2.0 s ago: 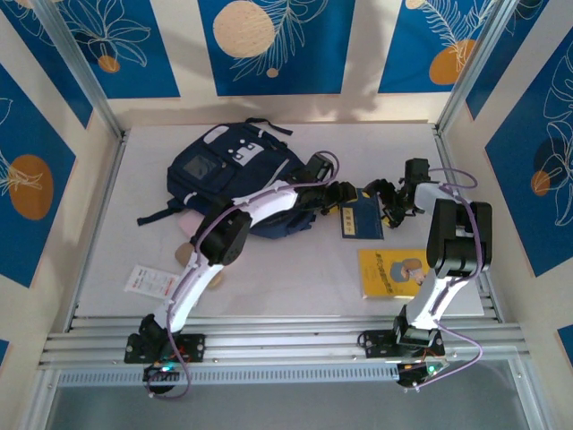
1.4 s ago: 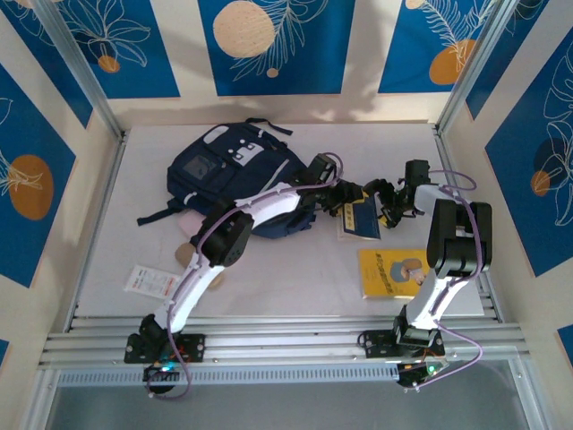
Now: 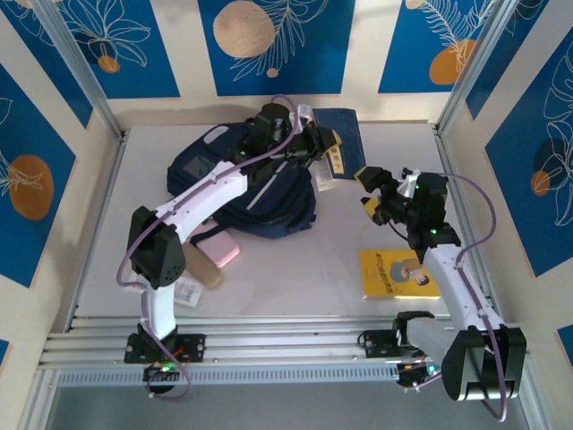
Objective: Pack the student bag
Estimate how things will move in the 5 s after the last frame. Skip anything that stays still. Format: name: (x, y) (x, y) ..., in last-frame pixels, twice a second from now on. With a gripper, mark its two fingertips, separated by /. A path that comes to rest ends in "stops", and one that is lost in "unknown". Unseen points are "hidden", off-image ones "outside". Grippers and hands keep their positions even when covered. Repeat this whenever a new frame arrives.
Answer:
dark blue book: (338, 144) (344, 156) (344, 157) (343, 164) (334, 169) (331, 177) (326, 180) (319, 183) (324, 185) (331, 186) (337, 188)
robot's left gripper: (340, 143)/(341, 142) (336, 154)/(337, 153) (327, 164)/(336, 154) (286, 185)/(305, 167) (296, 185)/(307, 168) (290, 189)/(300, 173) (296, 195)/(308, 178) (302, 176)/(304, 172) (300, 179)/(301, 177) (299, 179)/(300, 177) (280, 171)/(300, 165)
robot's right gripper: (356, 175)/(362, 197) (336, 168)/(339, 180) (341, 179)/(342, 181) (341, 183)/(342, 185) (330, 185)/(330, 186) (332, 197)/(332, 198) (326, 197)/(327, 198) (320, 206)/(321, 207) (324, 202)/(326, 212) (324, 199)/(325, 203) (349, 202)/(350, 203)

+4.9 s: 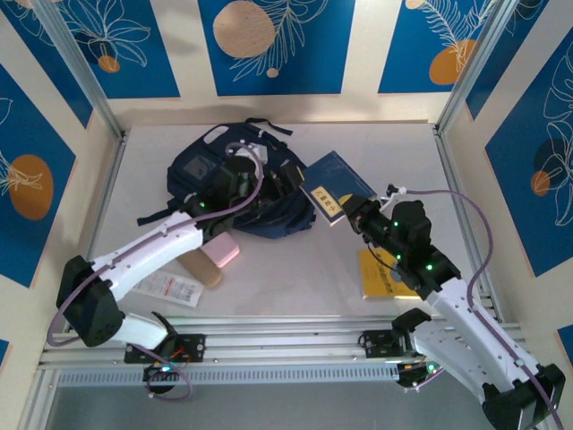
navy backpack: (242, 179) (242, 179) (242, 179) (242, 179) (243, 179) (248, 177) (251, 178) (256, 181) (257, 179) (258, 182) (258, 185)
dark blue book: (337, 187) (336, 193) (336, 198) (336, 202) (338, 207) (342, 208) (303, 197) (261, 182) (258, 183) hidden hidden
robot's left gripper: (285, 184)/(300, 175) (266, 166)/(286, 166) (267, 176)/(283, 178) (272, 190)/(283, 191) (276, 187)/(276, 187) (264, 148)/(264, 148) (265, 142)/(265, 142) (268, 140)/(268, 140) (265, 136)/(265, 136) (270, 150)/(271, 150) (313, 210)/(328, 212)
robot's right gripper: (342, 199)/(343, 201) (346, 216)/(347, 217) (350, 217)/(351, 218) (350, 216)/(351, 216) (351, 219)/(351, 220) (352, 215)/(353, 217) (316, 201)/(317, 203) (262, 179)/(263, 181) (255, 178)/(269, 191) (315, 191)/(334, 204) (403, 238)/(423, 264)

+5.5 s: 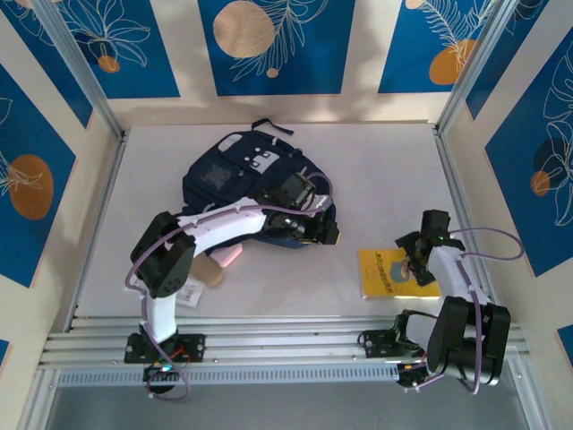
yellow book: (398, 273) (398, 273) (398, 273) (377, 270) (359, 268) (352, 268) (352, 268) (355, 269) (356, 262) (333, 259) (307, 264)
robot's left gripper: (321, 240)/(336, 242) (315, 245)/(331, 245) (318, 245)/(334, 242) (321, 248)/(336, 245) (309, 263)/(326, 260) (314, 264)/(330, 262) (316, 262)/(324, 260) (323, 259)/(323, 259) (332, 243)/(332, 243) (309, 237)/(309, 237) (289, 240)/(289, 240)
robot's right gripper: (404, 248)/(420, 274) (378, 236)/(397, 260) (441, 244)/(448, 276) (405, 233)/(415, 262) (383, 251)/(399, 276) (365, 256)/(386, 277) (365, 257)/(387, 277) (369, 258)/(392, 279) (386, 238)/(411, 261) (354, 229)/(373, 238) (321, 248)/(338, 242)

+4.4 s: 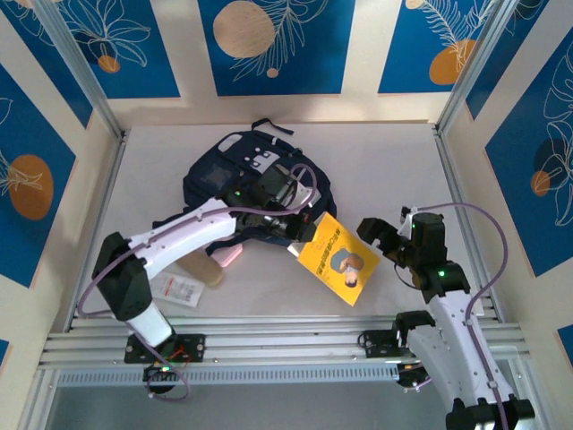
yellow book: (338, 258) (309, 264) (302, 261) (302, 252) (302, 241) (297, 244) (295, 247) (292, 214) (281, 201) (284, 201) (288, 201)
robot's left gripper: (315, 237)/(315, 237) (292, 240)/(292, 240) (290, 233)/(290, 233) (280, 213)/(291, 227) (248, 200)/(271, 219) (267, 210)/(275, 234) (280, 233)/(280, 237) (274, 205)/(275, 207) (257, 194)/(259, 192) stops
robot's right gripper: (361, 225)/(381, 238) (325, 245)/(342, 240) (309, 254)/(324, 247) (312, 250)/(314, 249) (316, 241)/(317, 239) (312, 251)/(313, 247) (312, 245)/(313, 240) (330, 217)/(350, 207) (336, 208)/(341, 225) (315, 209)/(317, 230) (308, 205)/(308, 216)

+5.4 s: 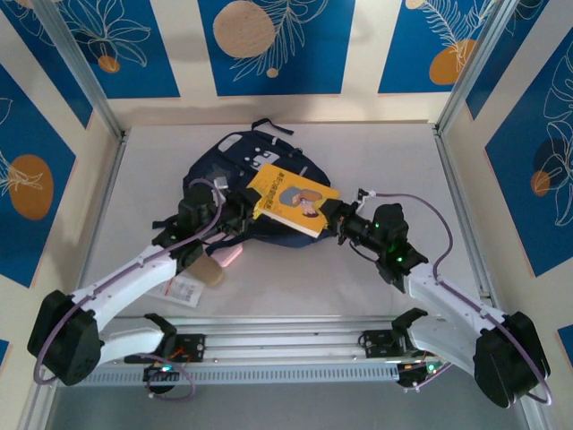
yellow book: (292, 201) (326, 213) (355, 226) (357, 226) (358, 226) (359, 228) (350, 219) (318, 208) (292, 187) hidden hidden
robot's left gripper: (265, 200)/(266, 196) (265, 176)/(289, 164) (285, 181)/(303, 183) (289, 191)/(306, 192) (297, 197)/(306, 197) (297, 190)/(297, 190) (282, 156)/(282, 156) (277, 148)/(277, 148) (279, 145)/(279, 145) (281, 142)/(281, 142) (279, 138)/(279, 138)
robot's right gripper: (315, 204)/(315, 207) (368, 207)/(369, 210) (372, 227)/(374, 229) (374, 227)/(377, 229) (375, 227)/(377, 229) (377, 229)/(380, 231) (370, 218)/(373, 221) (336, 203)/(338, 205) (309, 179)/(311, 182) (282, 156)/(286, 164) (306, 156)/(317, 176)

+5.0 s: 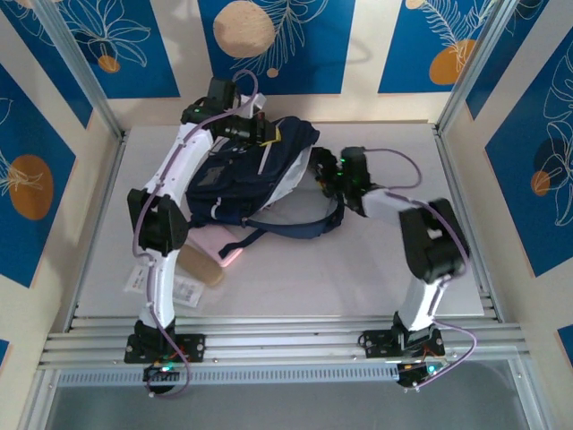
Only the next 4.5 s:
navy backpack: (261, 177) (272, 179) (282, 182) stops
tan glasses case: (198, 264) (198, 264) (198, 264) (198, 264) (198, 264) (198, 264) (198, 264) (197, 266) (207, 250) (263, 242)
robot's left gripper: (279, 138)/(279, 138) (309, 151)/(309, 151) (310, 159)/(328, 160) (209, 175)/(239, 166) (153, 248)/(183, 227) (146, 247)/(176, 225) (152, 244)/(181, 223) (162, 240)/(190, 220) (160, 236)/(188, 217) (196, 225)/(225, 212)
robot's right gripper: (305, 156)/(315, 176) (349, 184)/(368, 201) (339, 216)/(365, 223) (284, 241)/(310, 229) (221, 277)/(242, 256) (210, 293)/(232, 273) (206, 289)/(227, 270) (206, 279)/(219, 264) (218, 275)/(231, 261) (272, 254)/(288, 246)

